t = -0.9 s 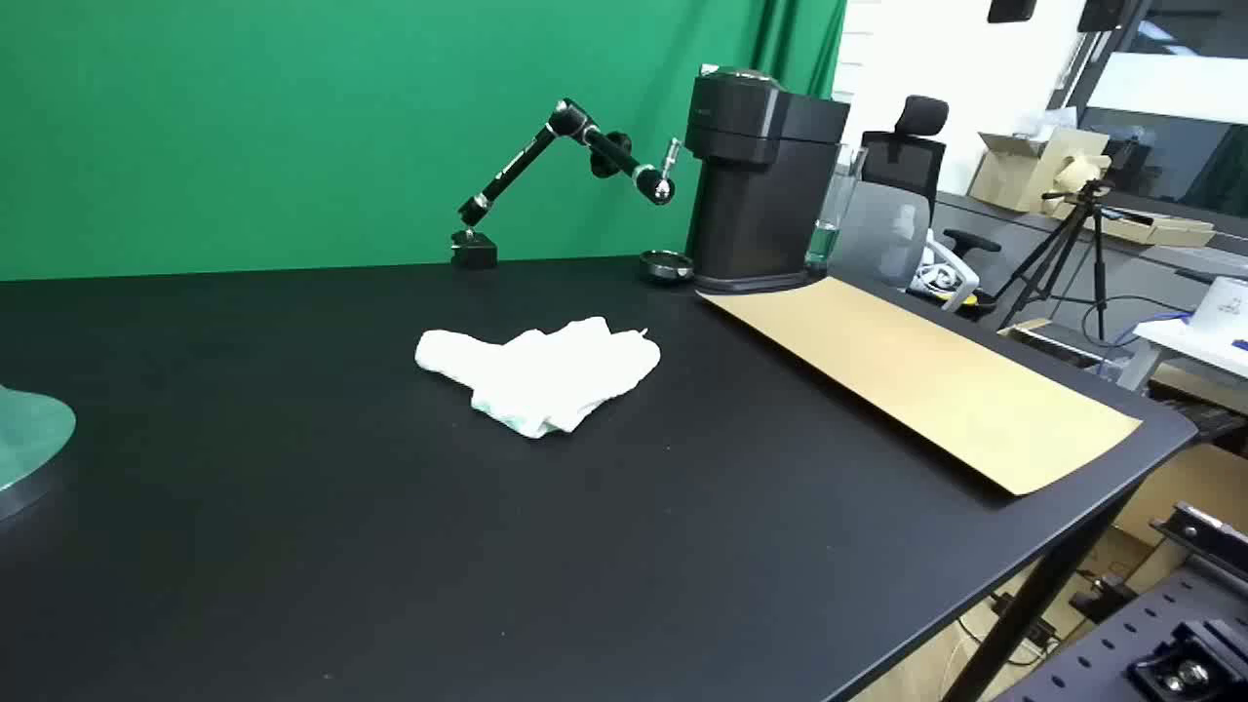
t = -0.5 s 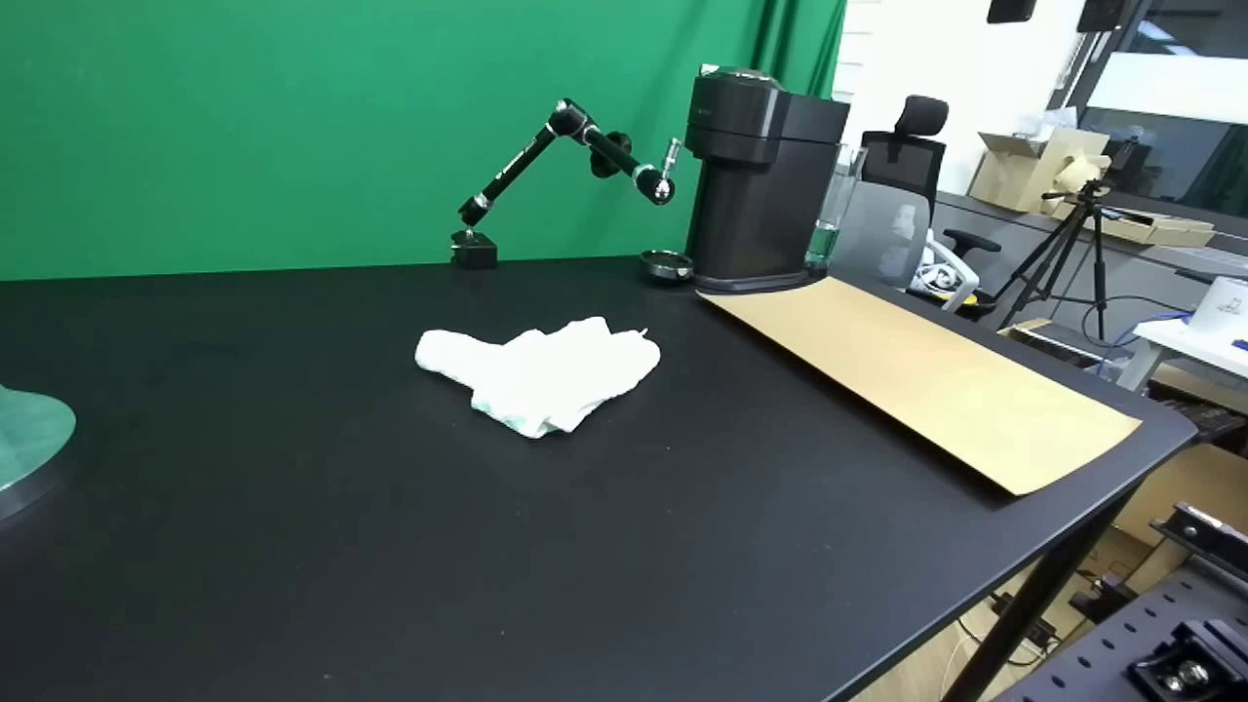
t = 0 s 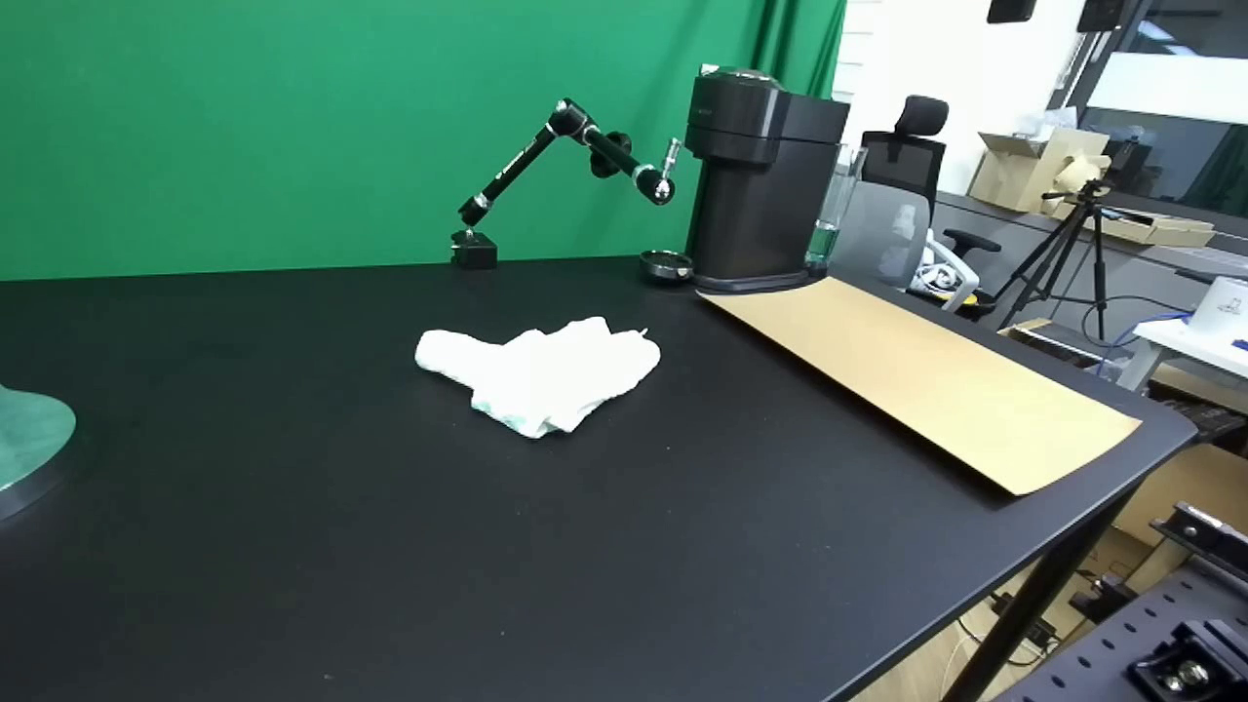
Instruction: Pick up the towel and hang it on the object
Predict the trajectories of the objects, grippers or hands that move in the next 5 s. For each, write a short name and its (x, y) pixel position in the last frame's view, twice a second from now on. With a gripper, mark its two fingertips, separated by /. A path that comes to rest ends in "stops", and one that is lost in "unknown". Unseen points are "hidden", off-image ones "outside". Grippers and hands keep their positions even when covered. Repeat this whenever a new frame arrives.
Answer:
white patterned towel: (544, 374) (544, 374) (544, 374) (544, 374) (544, 374) (544, 374) (544, 374) (542, 374) (542, 363) (544, 299) (559, 217)
gripper: (1093, 24)/(1014, 16) (976, 60)/(906, 61) (743, 141)/(683, 164) (694, 189)/(641, 224) (674, 262)/(635, 308) (631, 327)/(577, 370) (598, 365)/(535, 395) (571, 374)/(543, 386) (543, 341)/(542, 342) (540, 212)/(539, 212) (583, 60)/(581, 60)

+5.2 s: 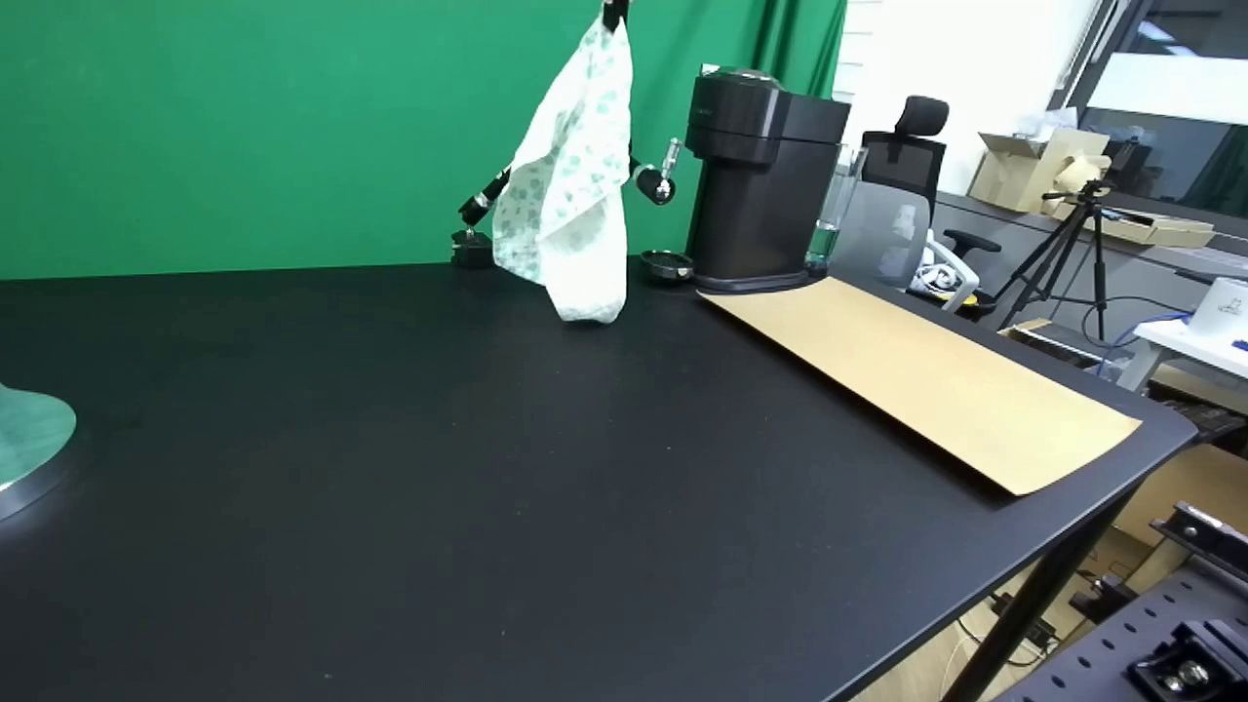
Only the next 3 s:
white patterned towel: (569, 183) (639, 137) (651, 144) (650, 167) (653, 181) (642, 201) (631, 220)
gripper: (613, 26)/(611, 26) (711, 4)/(710, 4) (757, 35)/(756, 35) (785, 90)/(784, 90) (816, 143)/(814, 143) (844, 184)/(823, 184) (858, 189)/(797, 193)

